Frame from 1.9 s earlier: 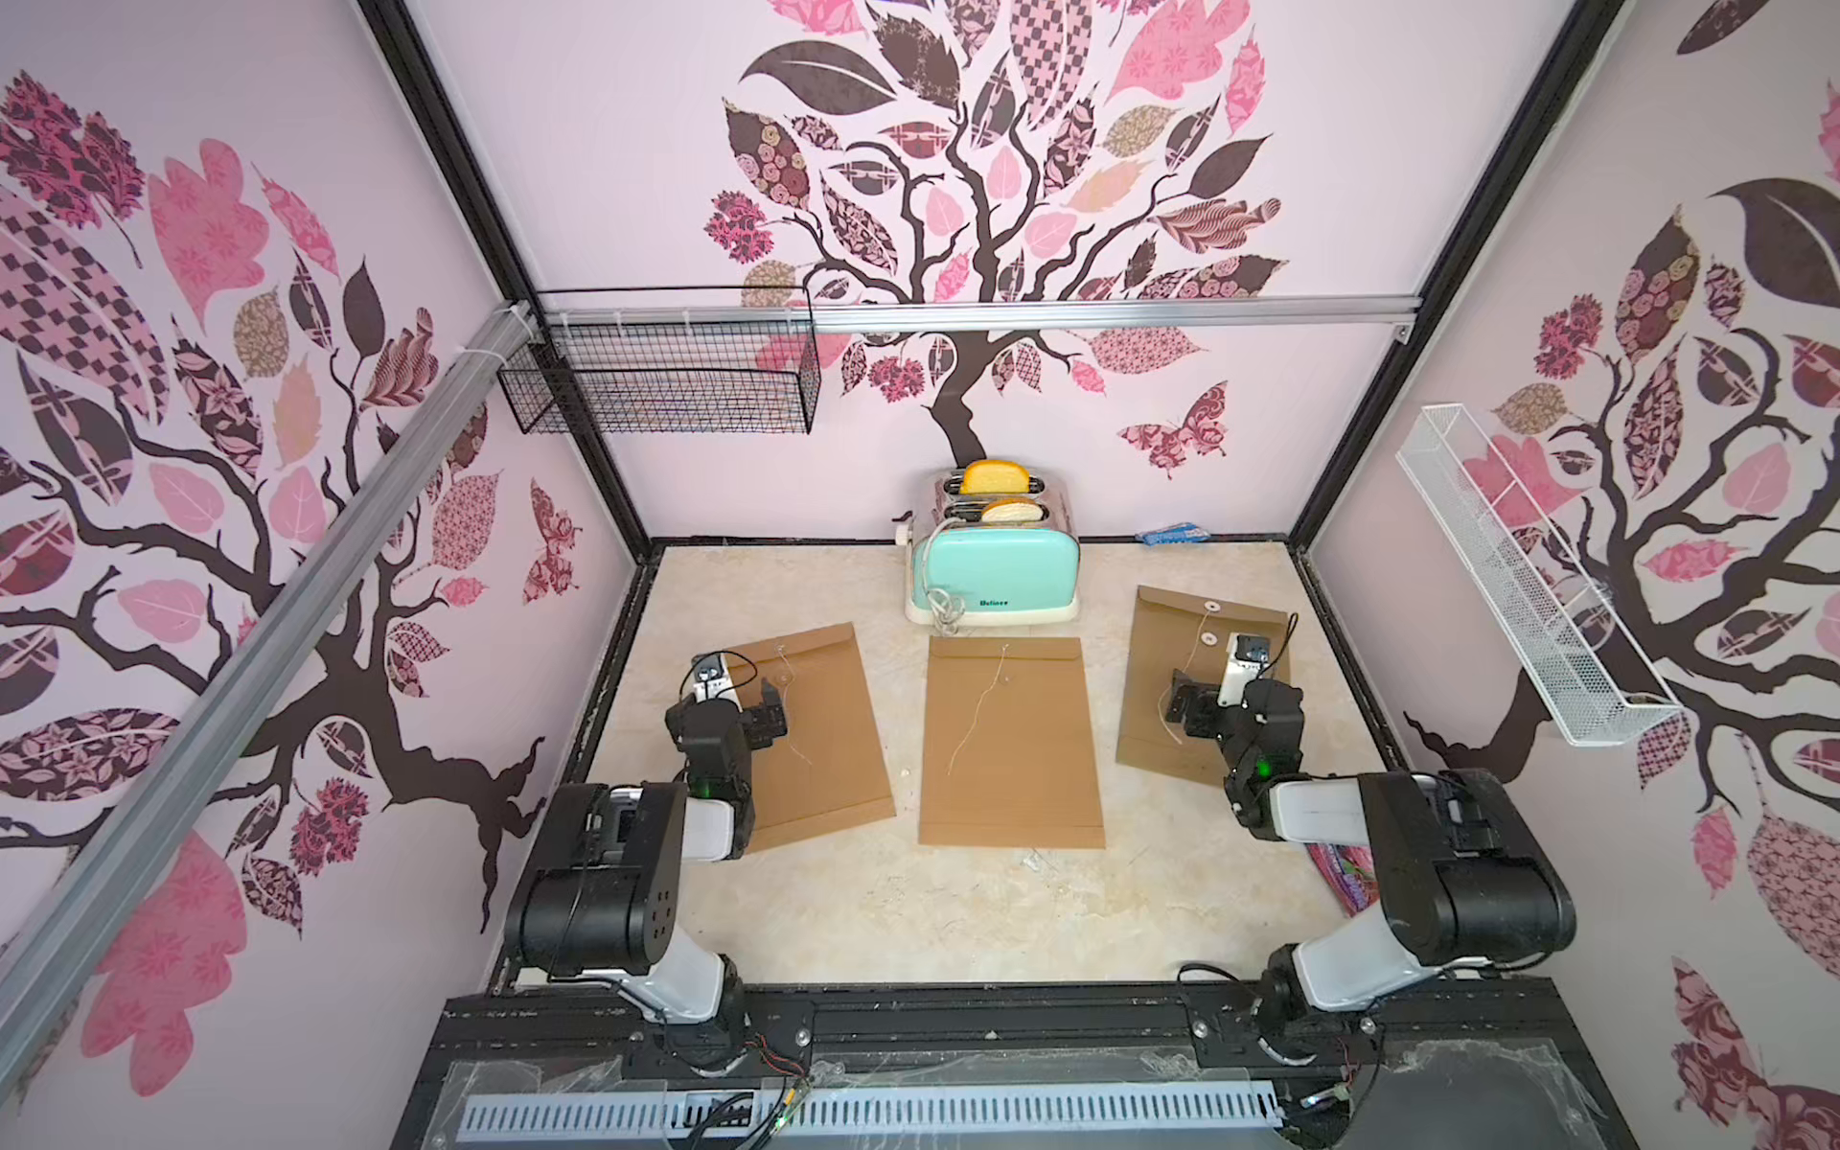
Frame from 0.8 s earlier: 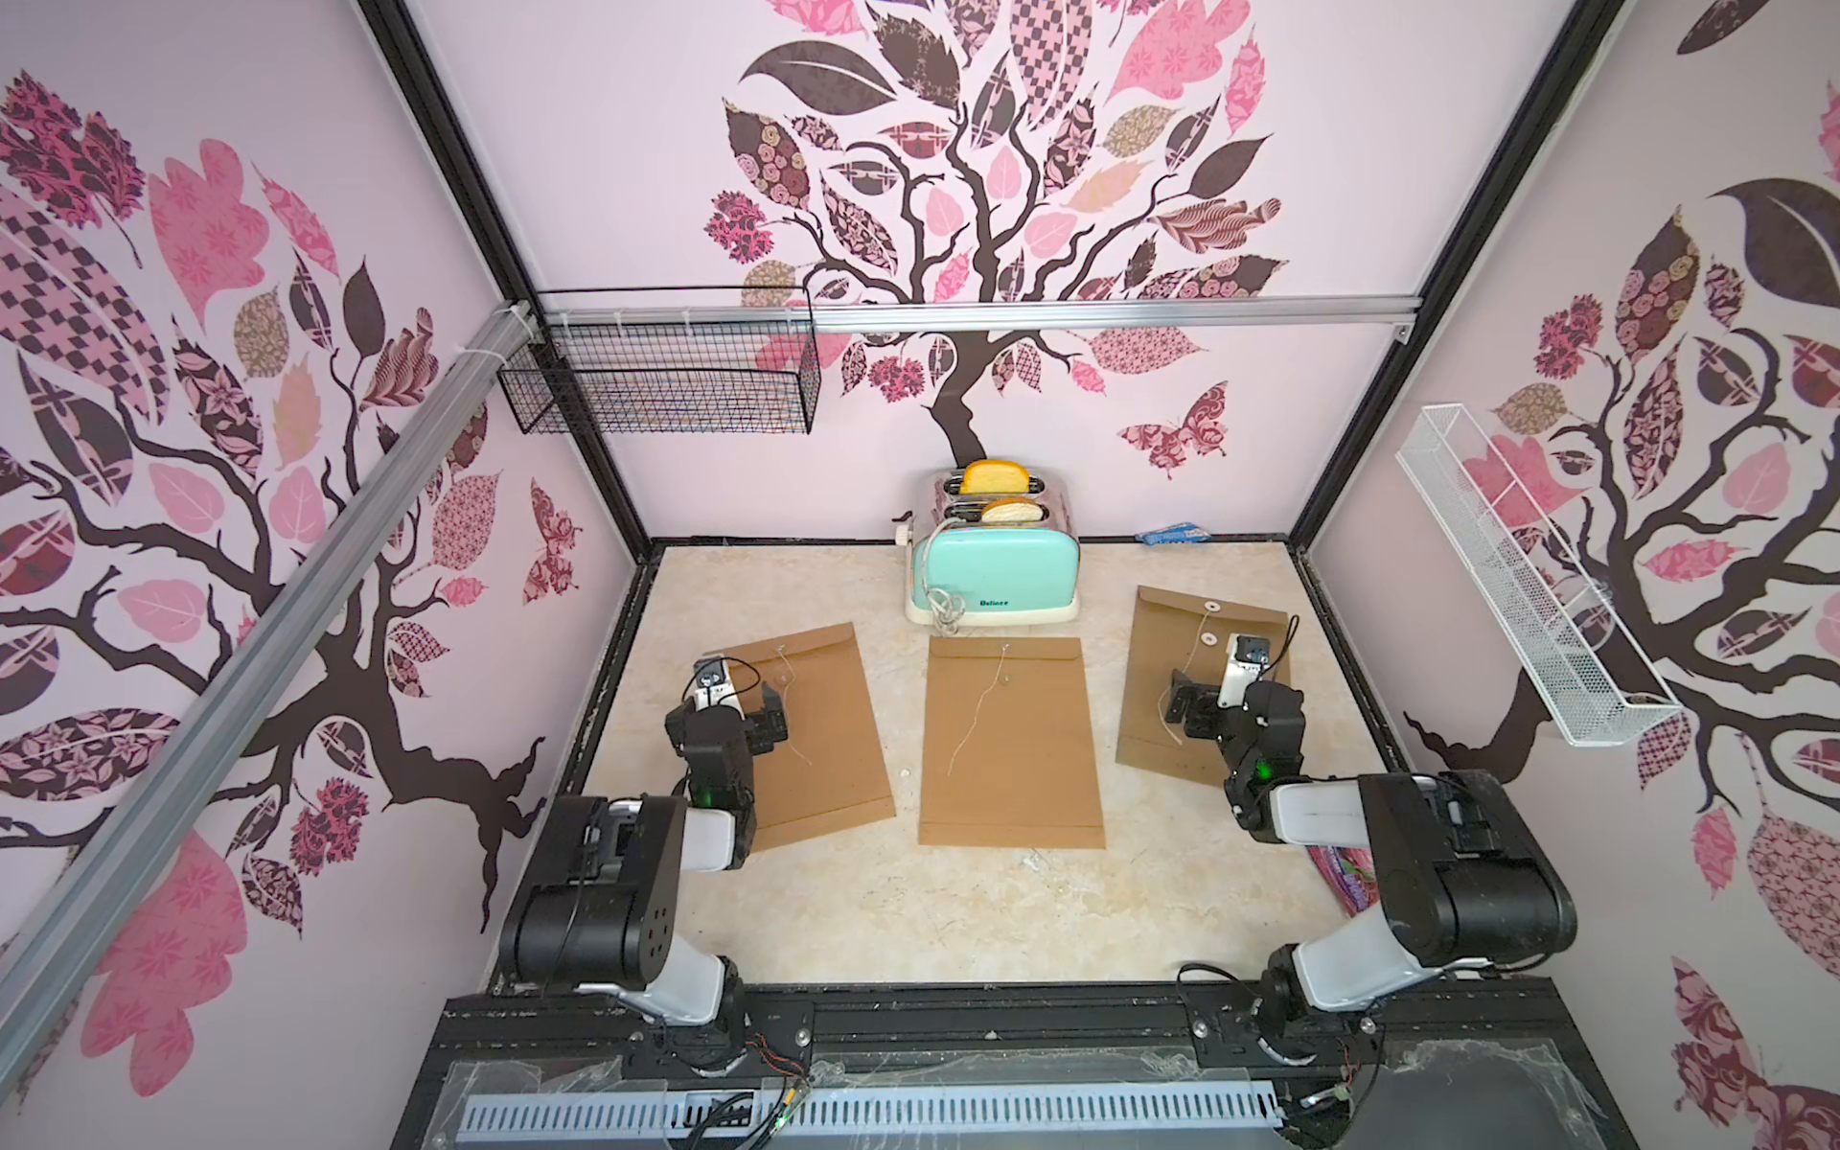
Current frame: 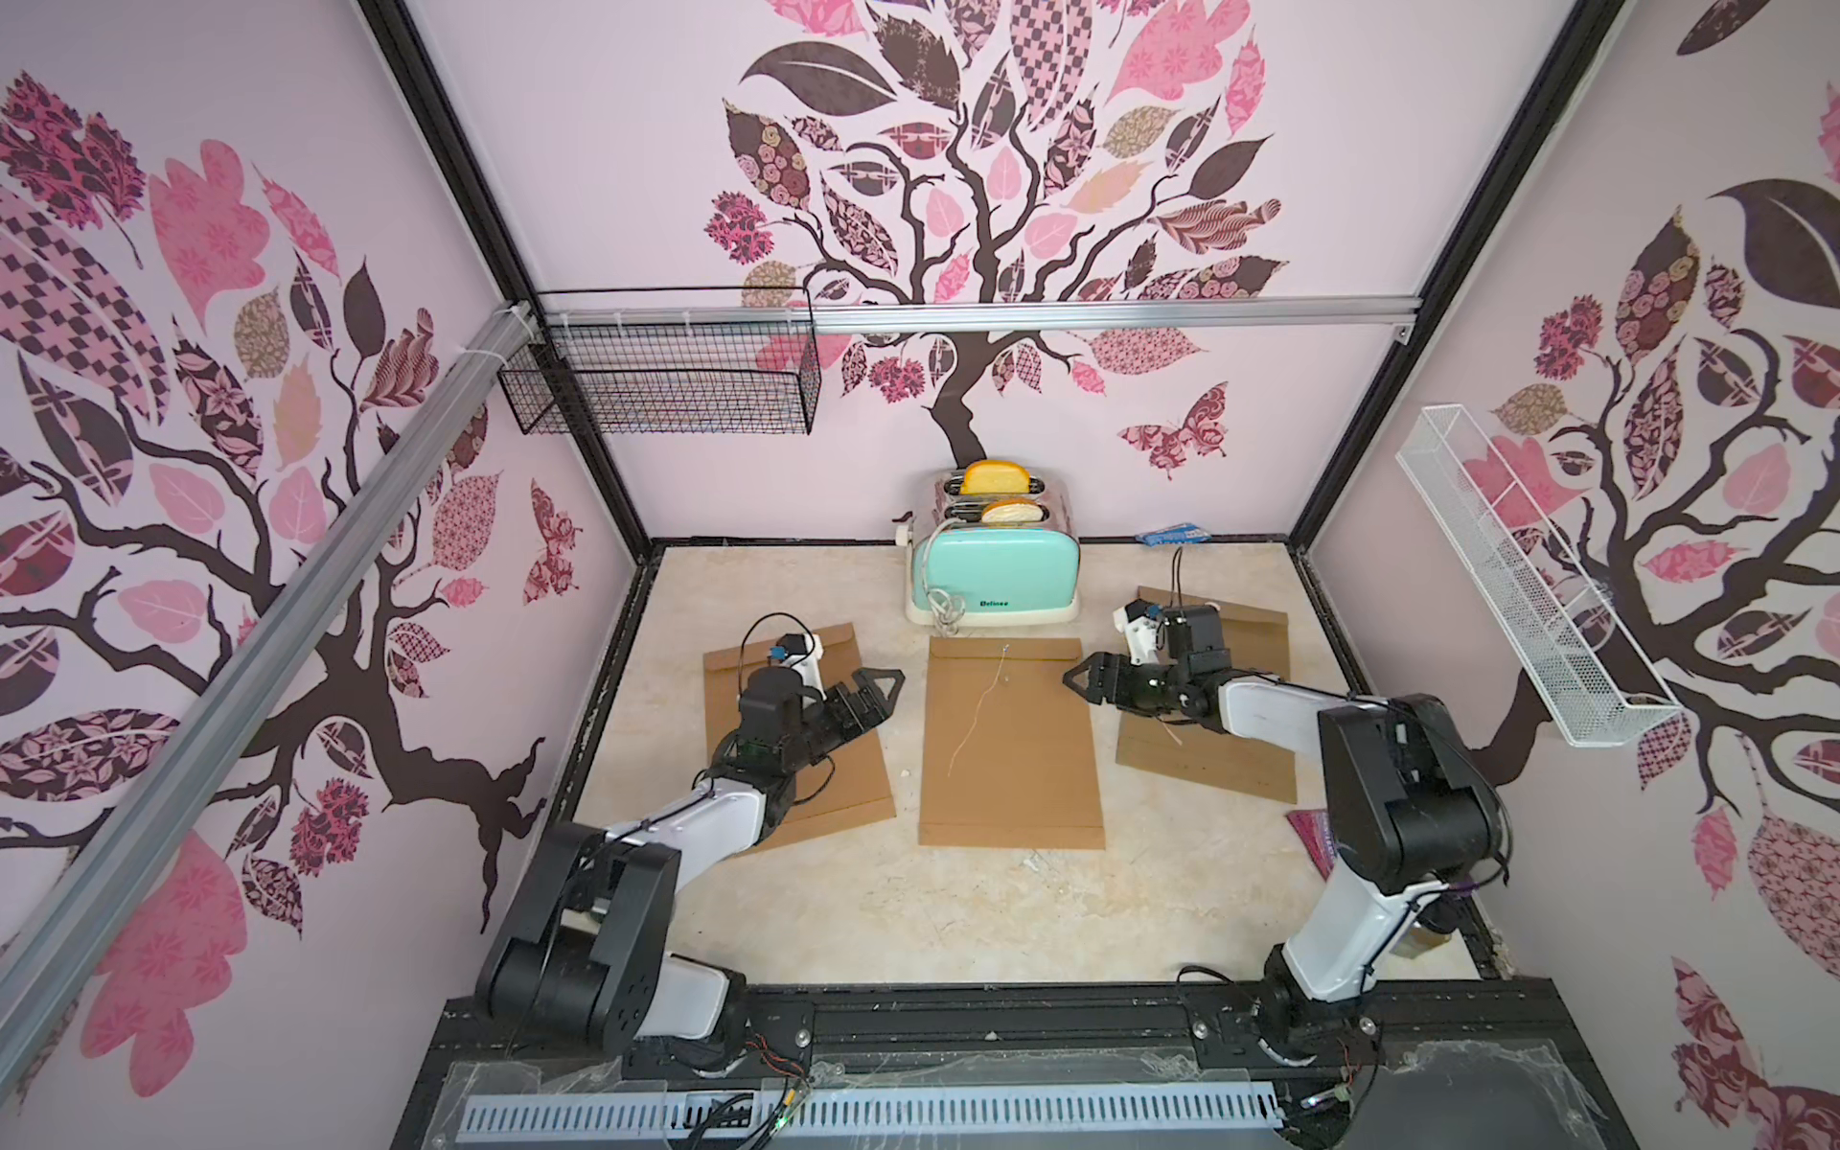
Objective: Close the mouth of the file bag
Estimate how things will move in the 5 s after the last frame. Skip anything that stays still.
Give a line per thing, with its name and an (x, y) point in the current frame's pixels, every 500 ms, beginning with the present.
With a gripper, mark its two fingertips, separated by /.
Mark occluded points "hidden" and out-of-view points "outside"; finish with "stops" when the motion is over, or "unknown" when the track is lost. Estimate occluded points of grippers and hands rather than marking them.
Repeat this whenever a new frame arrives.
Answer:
brown paper file bag: (1009, 739) (1009, 739) (1006, 739) (1010, 737) (1026, 739) (1036, 739) (1039, 739) (1045, 739) (1045, 750) stops
robot's left gripper: (860, 699)/(899, 674) (906, 721)/(938, 693) (919, 740)/(963, 711) (930, 733)/(965, 704) (951, 740)/(969, 725) (964, 733)/(975, 726) stops
robot's right gripper: (1067, 676)/(1101, 686) (1059, 671)/(1088, 681) (1056, 693)/(1083, 703) (1058, 692)/(1084, 703) (1061, 688)/(1088, 699) (1073, 683)/(1099, 697) (1076, 686)/(1102, 699) (1082, 681)/(1107, 697) (1097, 629)/(1119, 647) (1101, 641)/(1117, 660) (1098, 644)/(1103, 656)

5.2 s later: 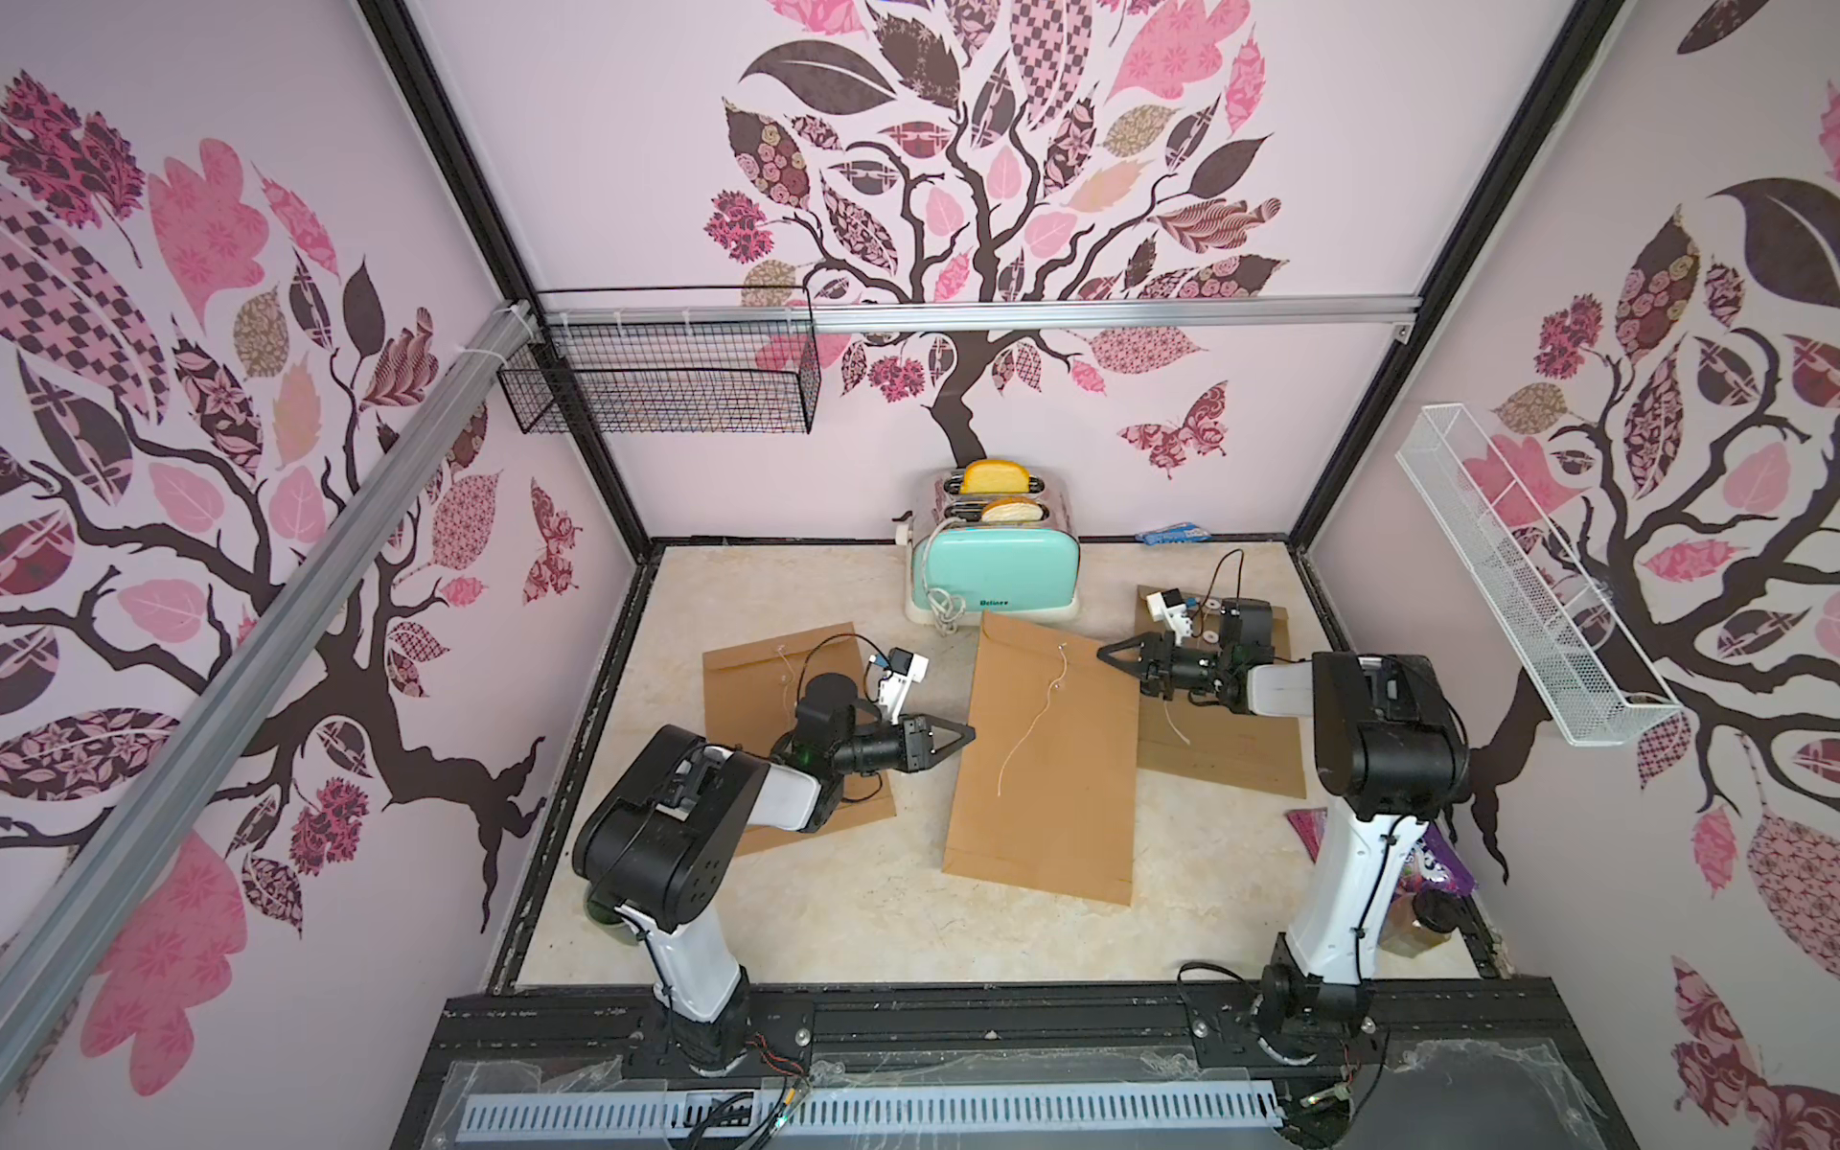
brown paper file bag: (1046, 756) (1046, 756) (1049, 722) (1043, 714) (1036, 706) (1033, 701) (1034, 704) (1032, 710) (1020, 711) (1008, 700) (1006, 704)
robot's left gripper: (973, 733)/(973, 734) (963, 735)/(975, 733) (905, 648)/(931, 638) (903, 591)/(928, 589) (935, 587)/(952, 600) (959, 591)/(966, 607) (966, 603)/(969, 612) (966, 606)/(966, 609) stops
robot's right gripper: (1098, 653)/(1101, 663) (1100, 651)/(1100, 652) (1095, 599)/(1095, 600) (1085, 594)/(1085, 594) (1082, 573)/(1081, 573) (1074, 582)/(1074, 582) (1074, 583)/(1073, 583) (1073, 585)/(1073, 585) (1072, 575)/(1072, 579) (1088, 566)/(1091, 569) (1086, 564)/(1085, 567)

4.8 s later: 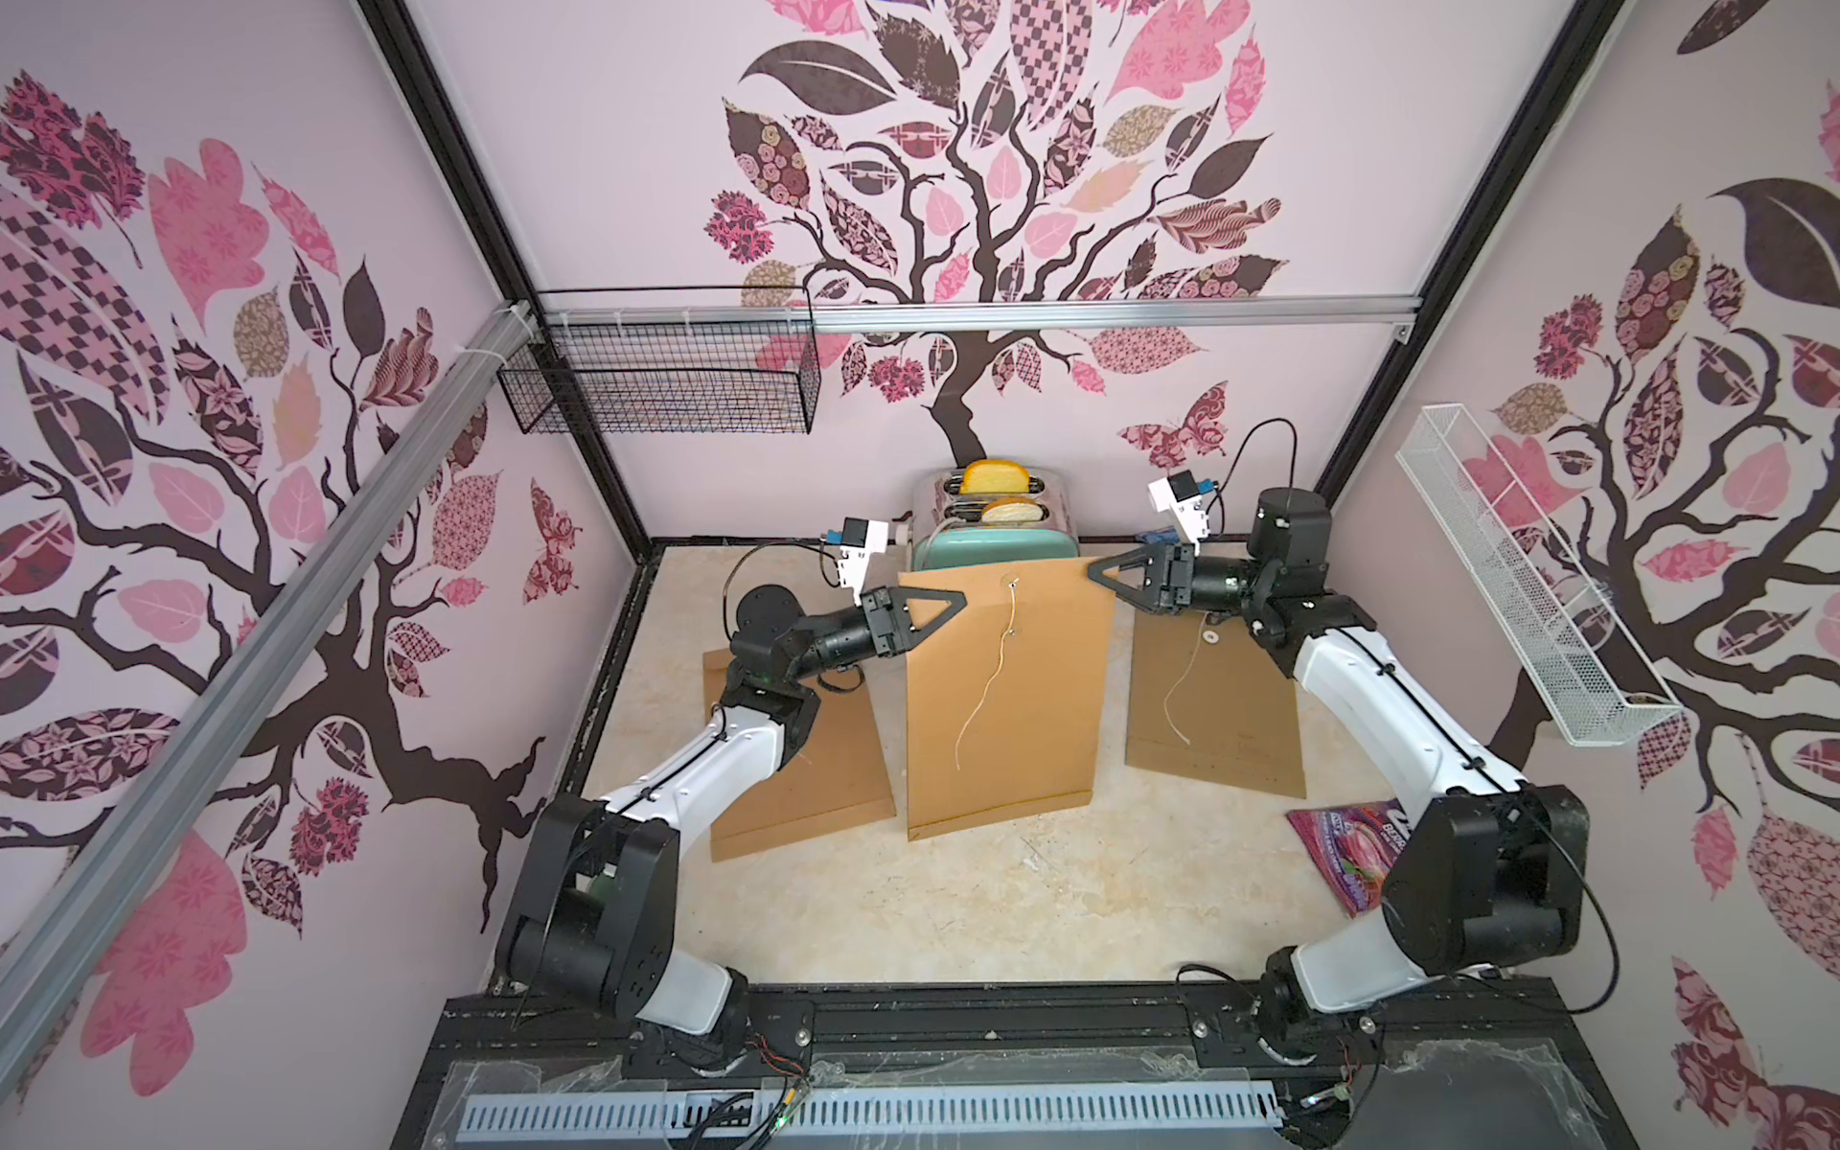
brown paper file bag: (1006, 699) (1006, 713) (1003, 698) (1000, 682) (998, 666) stops
robot's right gripper: (1087, 572)/(1088, 577) (1078, 565)/(1078, 565) (1115, 532)/(1114, 544) (1052, 620)/(1064, 622) (1021, 658)/(1034, 659) (996, 620)/(1005, 620) (983, 626)/(987, 625) (988, 631)/(995, 630) (1000, 628)/(1005, 627) (977, 632)/(979, 631) (971, 626)/(971, 624)

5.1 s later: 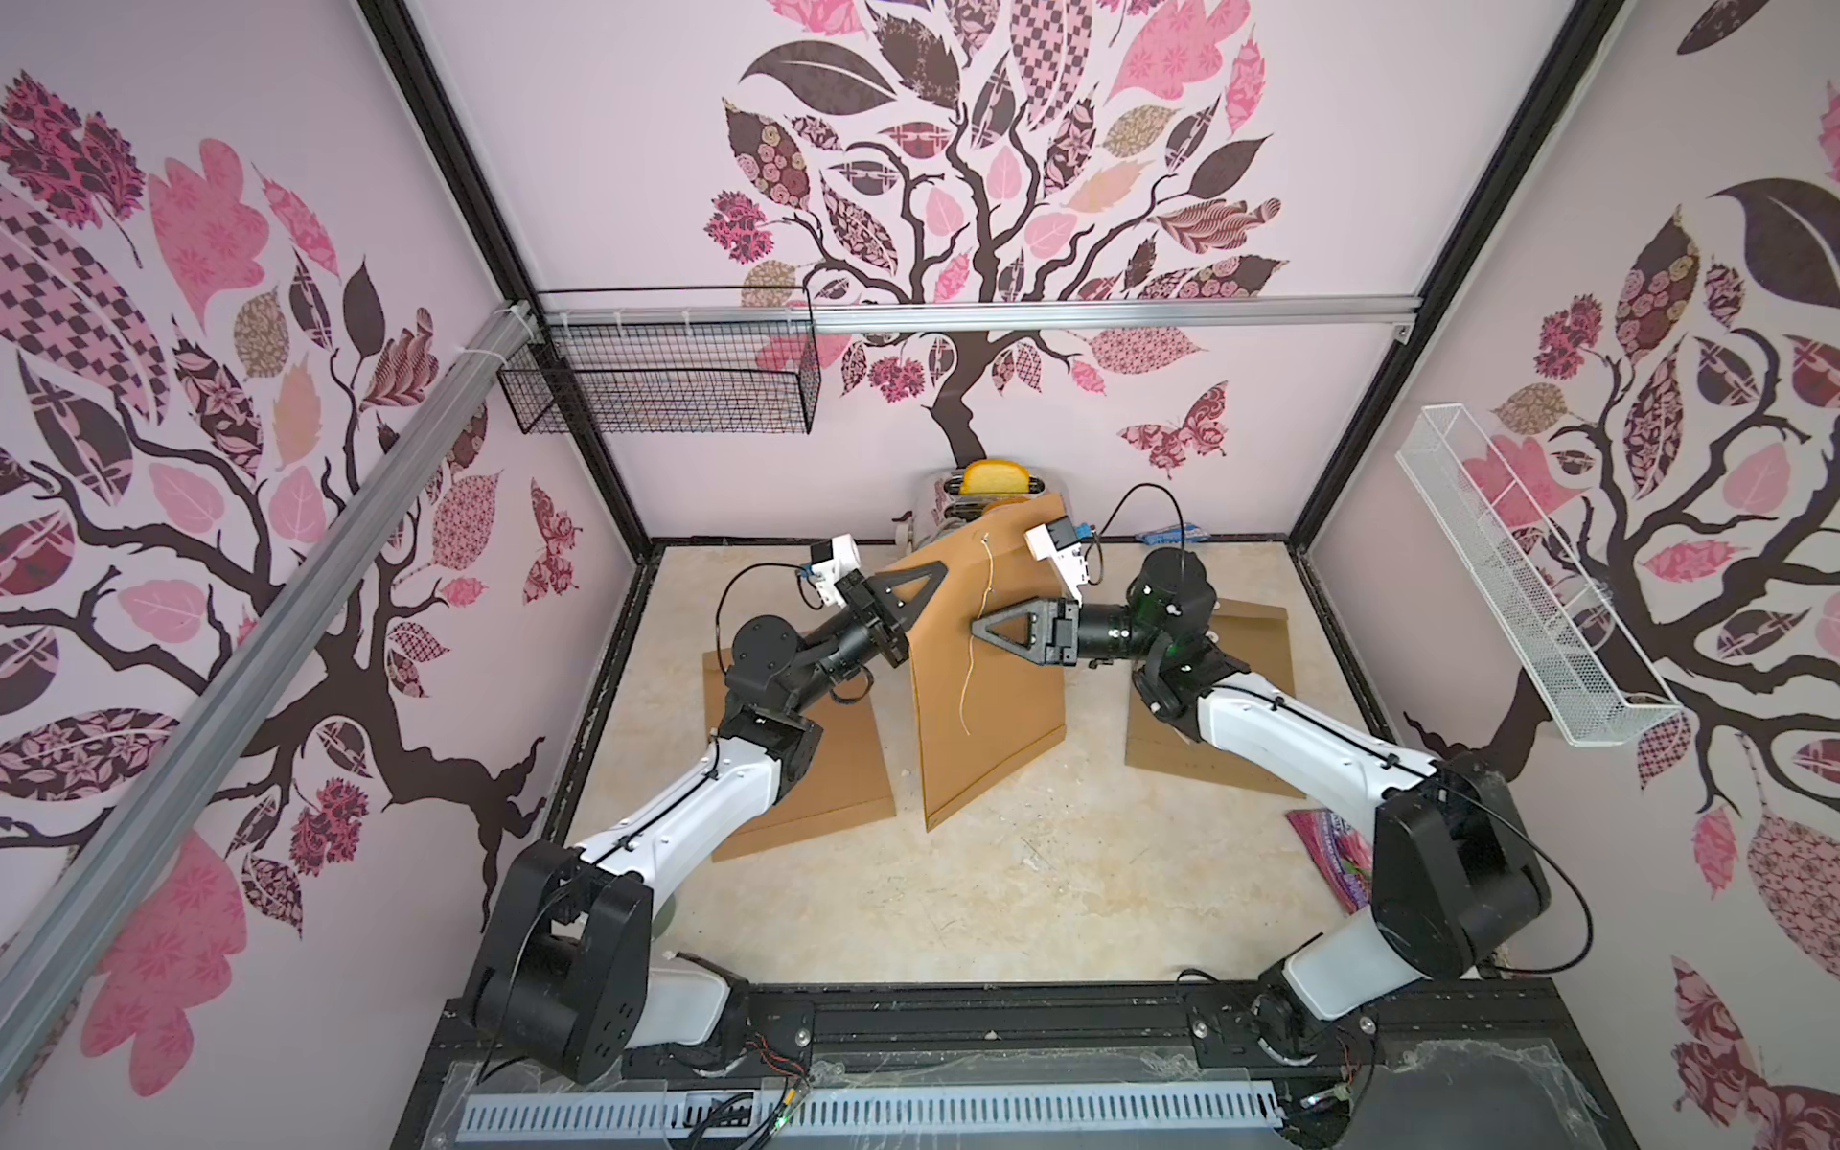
robot's left gripper: (946, 570)/(945, 569) (944, 568)/(944, 567) (942, 567)/(942, 566) (944, 566)/(944, 566) (947, 565)/(947, 564) (957, 566)/(956, 565) (955, 569)/(954, 568) (963, 582)/(962, 581) (957, 587)/(956, 586) (958, 596)/(957, 596) (978, 612)/(977, 611)
robot's right gripper: (971, 628)/(970, 626) (958, 653)/(958, 652) (964, 669)/(965, 668) (970, 690)/(970, 689) (966, 693)/(966, 693) (969, 701)/(970, 701) (981, 694)/(981, 694) (1009, 684)/(1009, 684) (1037, 635)/(1037, 635) (1054, 582)/(1054, 583) (1057, 581)/(1058, 581)

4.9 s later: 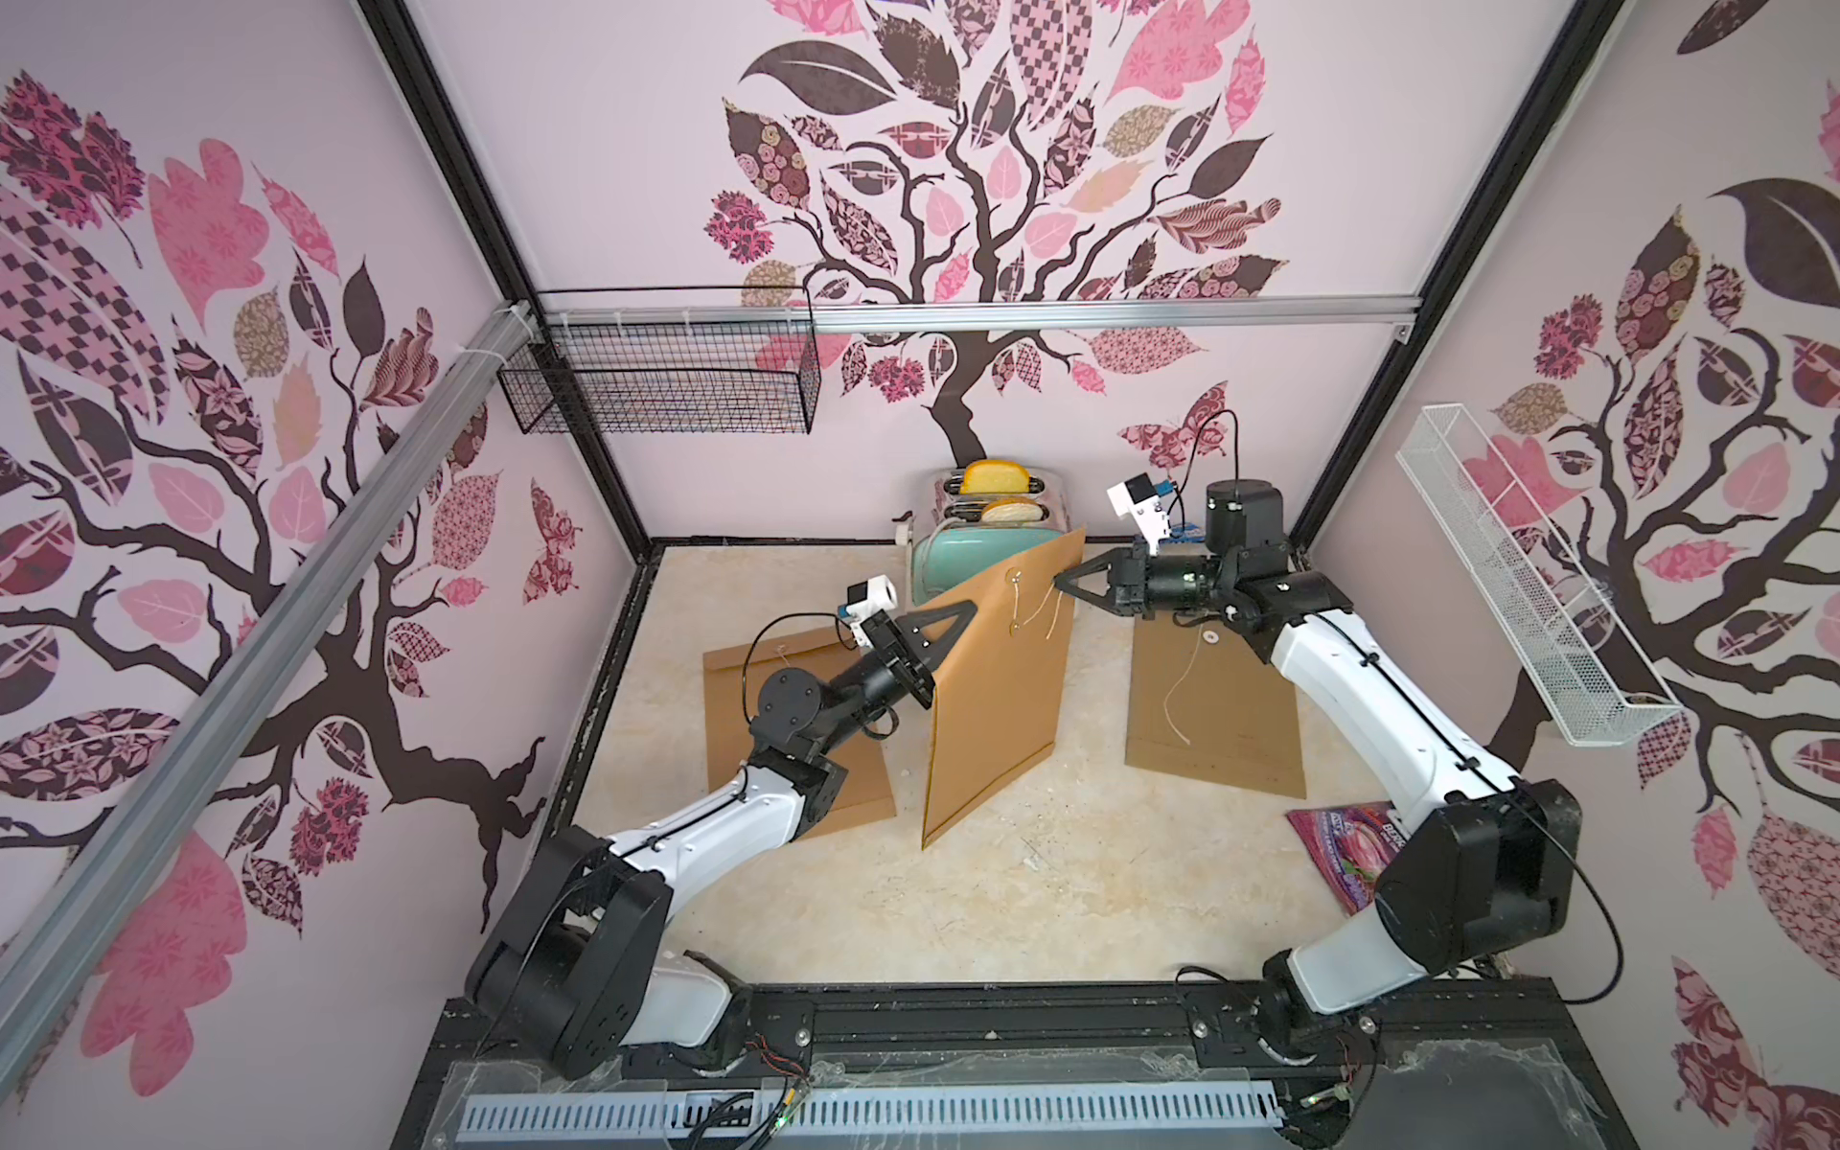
brown paper file bag: (1000, 687) (1015, 699) (1024, 706) (1032, 712) (1031, 710) (1028, 710) (1023, 703) (1019, 683) stops
robot's right gripper: (1057, 580)/(1058, 580) (1056, 583)/(1057, 583) (1028, 591)/(1029, 591) (1015, 594)/(1016, 594) (990, 620)/(990, 620) (982, 663)/(983, 663) (995, 702)/(995, 703) (1015, 691)/(1016, 692) (1038, 676)/(1038, 676) (1046, 636)/(1047, 636) (1048, 626)/(1048, 627)

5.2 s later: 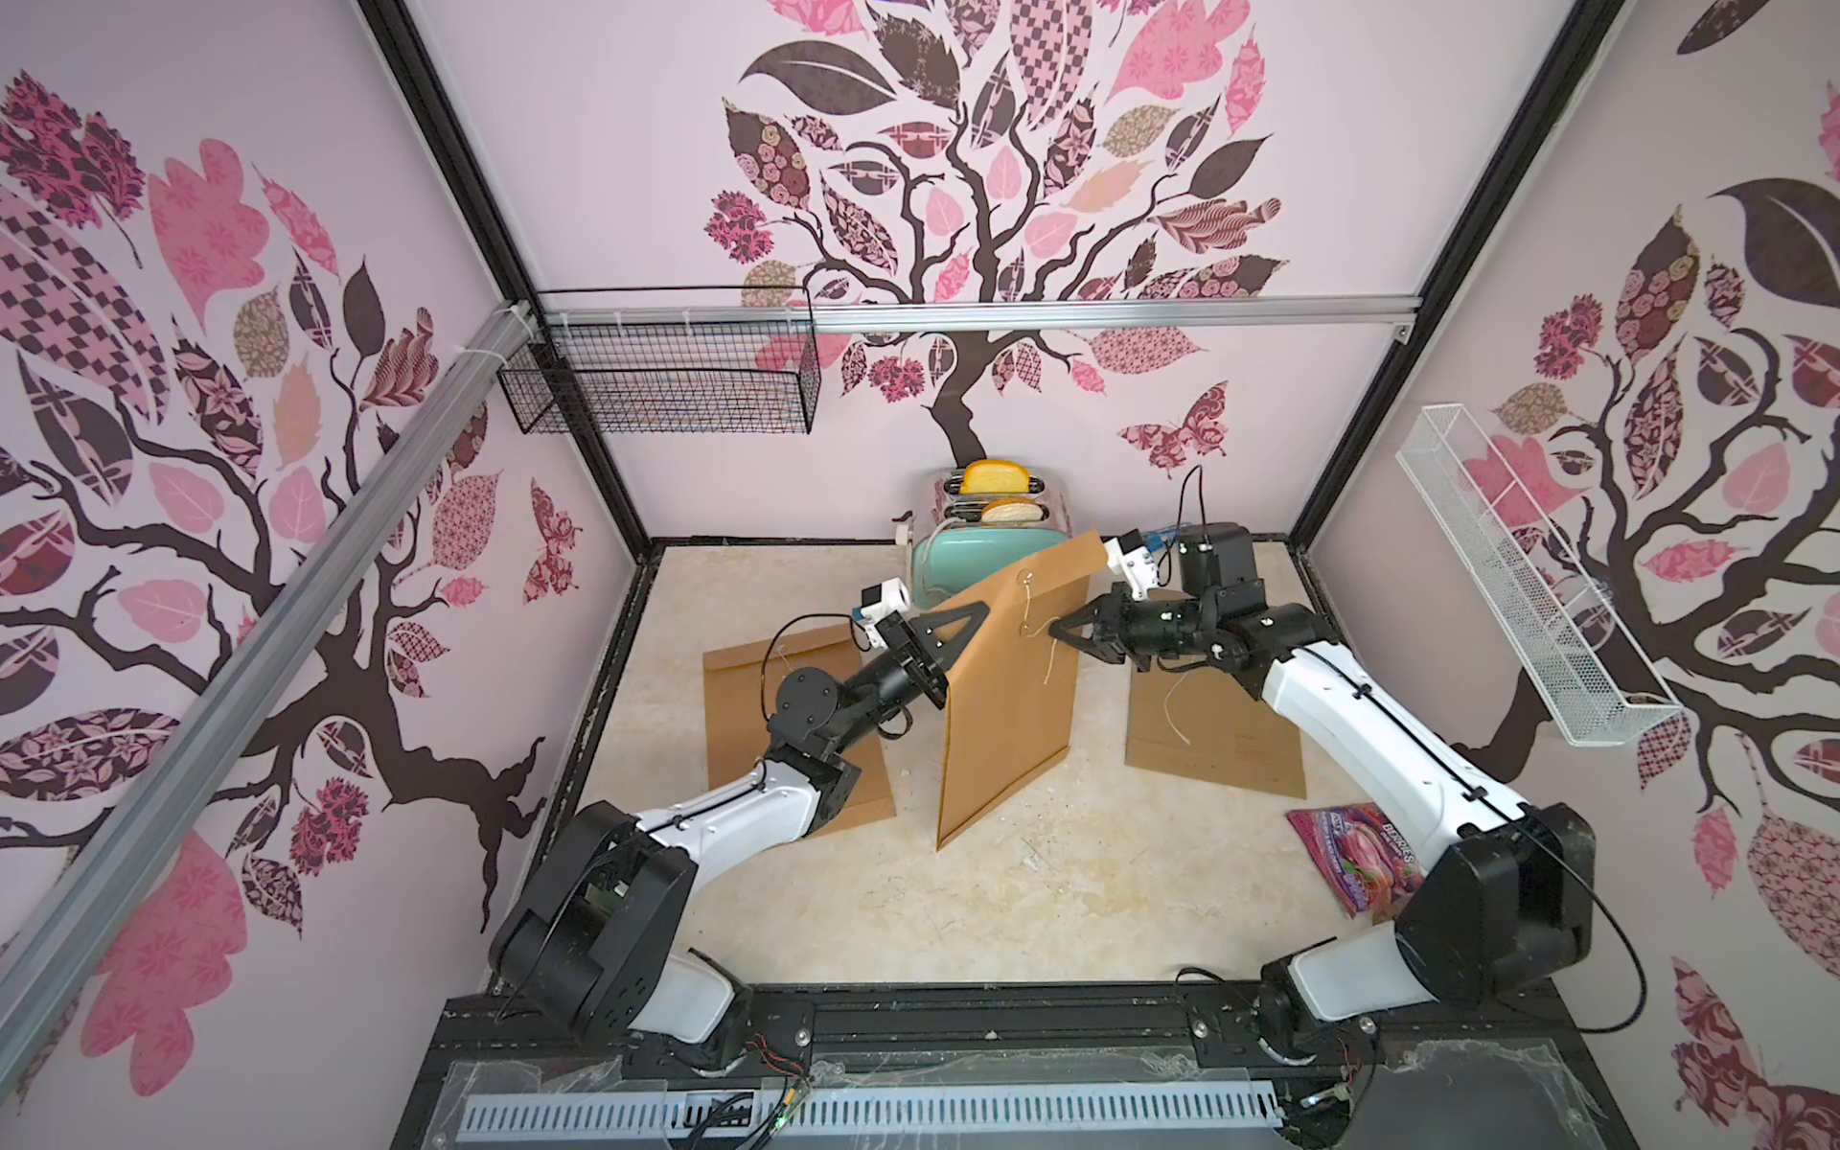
brown paper file bag: (1012, 687) (1029, 704) (1024, 701) (1017, 699) (1015, 699) (1018, 696) (1024, 699) stops
robot's right gripper: (1052, 629)/(1052, 629) (1059, 618)/(1060, 619) (1064, 616)/(1065, 617) (1066, 634)/(1067, 634) (1064, 609)/(1065, 609) (1047, 610)/(1048, 610) (1052, 606)/(1053, 607) (1060, 594)/(1061, 594) (1034, 613)/(1035, 614) (1033, 655)/(1033, 656) (1036, 681)/(1036, 681)

